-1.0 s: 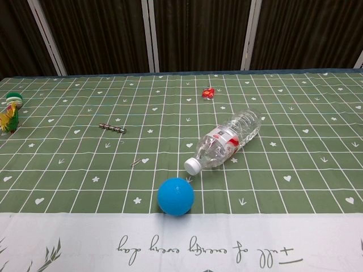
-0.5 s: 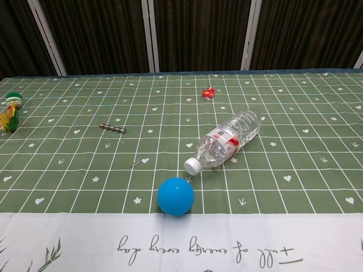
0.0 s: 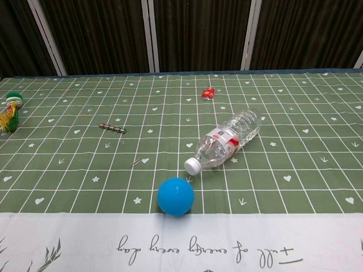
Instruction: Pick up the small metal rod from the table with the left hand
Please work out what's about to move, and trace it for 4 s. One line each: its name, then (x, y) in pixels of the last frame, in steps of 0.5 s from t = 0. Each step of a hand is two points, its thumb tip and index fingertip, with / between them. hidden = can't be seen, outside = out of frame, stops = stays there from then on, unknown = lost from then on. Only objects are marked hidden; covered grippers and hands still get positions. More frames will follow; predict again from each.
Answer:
small metal rod: (112, 129) (112, 129) (112, 129) (113, 129) (114, 128) (115, 124) (119, 105) (123, 96) (131, 123)
left robot hand: outside (32, 112)/(44, 96) (74, 117)/(82, 107) (98, 123)/(103, 117) (101, 128)/(105, 123) (102, 124)/(105, 120) (105, 100)/(108, 95) (110, 85)/(112, 81) (120, 109)/(122, 105)

